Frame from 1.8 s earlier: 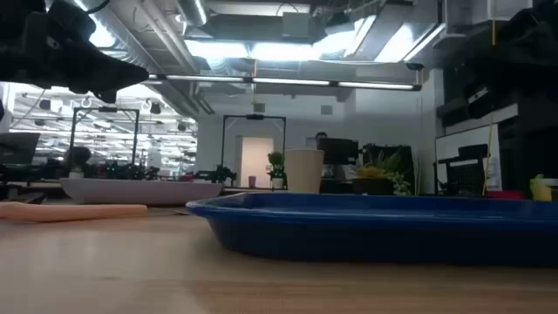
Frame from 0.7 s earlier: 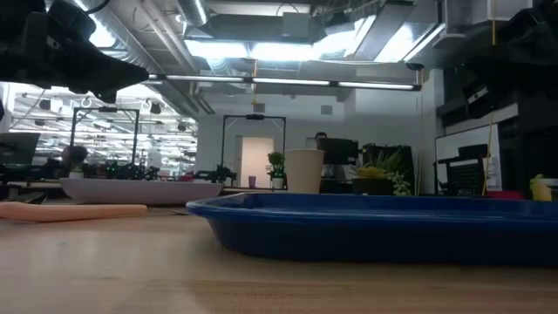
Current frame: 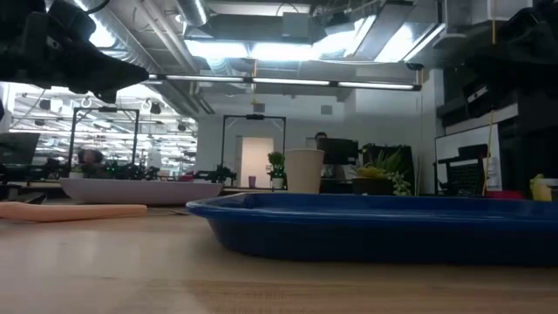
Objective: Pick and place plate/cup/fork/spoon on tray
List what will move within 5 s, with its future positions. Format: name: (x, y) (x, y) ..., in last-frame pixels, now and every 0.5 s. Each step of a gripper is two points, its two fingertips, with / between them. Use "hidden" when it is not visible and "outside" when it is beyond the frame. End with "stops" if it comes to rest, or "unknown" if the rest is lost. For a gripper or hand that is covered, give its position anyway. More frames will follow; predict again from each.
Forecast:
left gripper: (146, 74)/(149, 76) (146, 60)/(149, 62) (144, 25)/(146, 27) (156, 5)/(159, 8) (191, 8)/(194, 11) (227, 12)/(229, 15) (228, 49)/(231, 46) (212, 98)/(216, 90) (166, 153)/(172, 149) (141, 168)/(149, 163) (130, 176)/(135, 173)

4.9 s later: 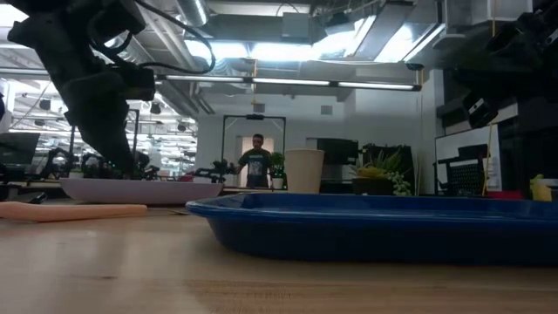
lavender plate: (141, 192) (141, 192) (141, 192) (141, 191) (134, 191) (121, 190) (146, 159) (238, 117) (341, 120) (409, 126) (447, 128)
left gripper: (132, 175)/(136, 172) (124, 179)/(129, 176) (114, 184)/(119, 179) (108, 199)/(112, 187) (120, 203)/(124, 192) (131, 197)/(134, 190) (169, 151)/(172, 146) (257, 89)/(261, 84) (354, 92)/(358, 87) (415, 91)/(420, 85) (453, 88)/(458, 82)

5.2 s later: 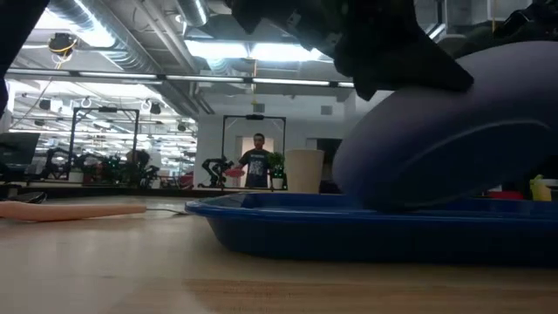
lavender plate: (460, 127) (462, 161) (452, 190) (459, 195) (458, 198) (459, 200) stops
left gripper: (469, 88)/(473, 82) (507, 79)/(483, 78) (470, 94)/(453, 89) (360, 90)/(361, 85) (318, 135)/(323, 130) (311, 174)/(317, 171) (313, 178)/(320, 174) (307, 158)/(313, 155) (302, 138)/(305, 135) (305, 133)/(309, 132) (306, 132)/(309, 131)

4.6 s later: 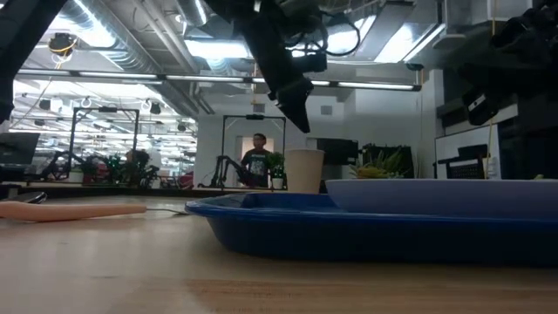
beige cup: (303, 176) (303, 176) (303, 176) (303, 176) (303, 176) (303, 176) (303, 176) (303, 176) (301, 176) (296, 167) (295, 131)
left gripper: (306, 133)/(310, 131) (306, 132)/(309, 131) (305, 132)/(308, 130) (305, 132)/(308, 130) (306, 133)/(310, 132) (307, 134)/(311, 133) (304, 143)/(309, 141) (303, 156)/(306, 154) (303, 159)/(305, 156) (299, 158)/(301, 155) (299, 122)/(302, 119)

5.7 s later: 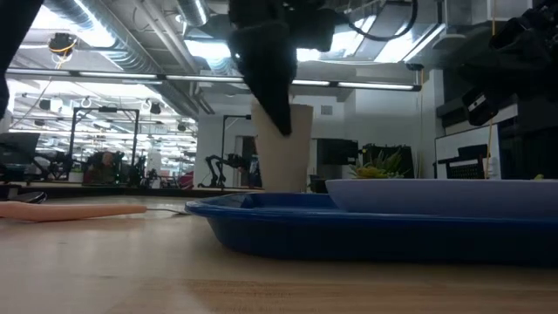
beige cup: (283, 147) (289, 157) (294, 166) (297, 169) stops
left gripper: (287, 136)/(289, 133) (293, 146)/(296, 142) (299, 153)/(302, 149) (305, 150)/(307, 147) (305, 147)/(306, 144) (305, 146)/(307, 143) (306, 147)/(307, 143) (307, 133)/(310, 130) (263, 101)/(267, 98) (157, 93)/(164, 88) (117, 118)/(130, 114)

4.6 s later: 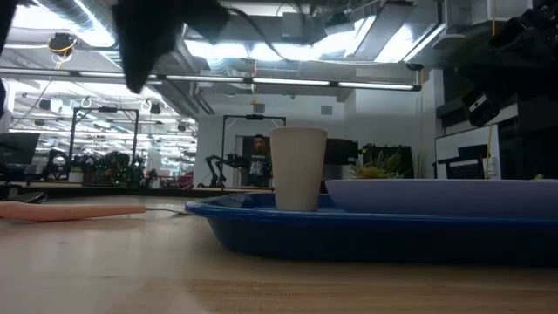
fork with orange handle: (94, 212) (94, 212) (94, 212) (94, 212) (94, 212) (94, 212) (94, 212) (95, 212) (97, 177) (152, 123) (206, 104)
left gripper: (134, 93)/(142, 87) (112, 124)/(127, 120) (118, 153)/(130, 149) (124, 181)/(133, 177) (129, 210)/(136, 205) (131, 216)/(137, 210) (131, 219)/(138, 214) (131, 219)/(137, 215) (134, 183)/(140, 179) (191, 133)/(187, 135) (245, 118)/(230, 127)

